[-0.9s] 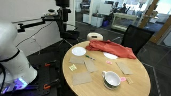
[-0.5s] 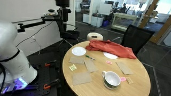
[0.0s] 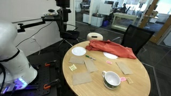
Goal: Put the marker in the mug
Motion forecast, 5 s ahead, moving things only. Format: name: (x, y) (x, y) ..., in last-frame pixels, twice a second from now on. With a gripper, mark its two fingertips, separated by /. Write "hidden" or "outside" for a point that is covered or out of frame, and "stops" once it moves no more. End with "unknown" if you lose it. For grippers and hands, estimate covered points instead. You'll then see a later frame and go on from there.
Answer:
gripper: (66, 28)/(63, 26) (71, 32)/(70, 29) (79, 37)/(80, 34) (84, 42)/(86, 39) (87, 48)/(89, 44) (87, 48)/(89, 44) (88, 50)/(91, 47) (89, 54)/(93, 50) (91, 56)/(95, 53) (92, 57)/(95, 54) (91, 58)/(95, 55)

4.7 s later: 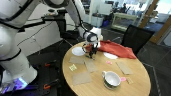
green-capped marker: (91, 58) (92, 57) (93, 56) (94, 55) (97, 54) (100, 55) (102, 56) (103, 58) (105, 60) (110, 62) (114, 68)
gripper: (91, 58)/(95, 54) (92, 58)/(94, 56) (93, 57)/(94, 56) (95, 56)/(96, 55) (98, 55)/(99, 54) (101, 55)/(101, 55) (102, 57)/(103, 57) (103, 58)/(104, 58) (104, 59)/(105, 59) (110, 61)/(112, 61) (115, 68)/(117, 68)

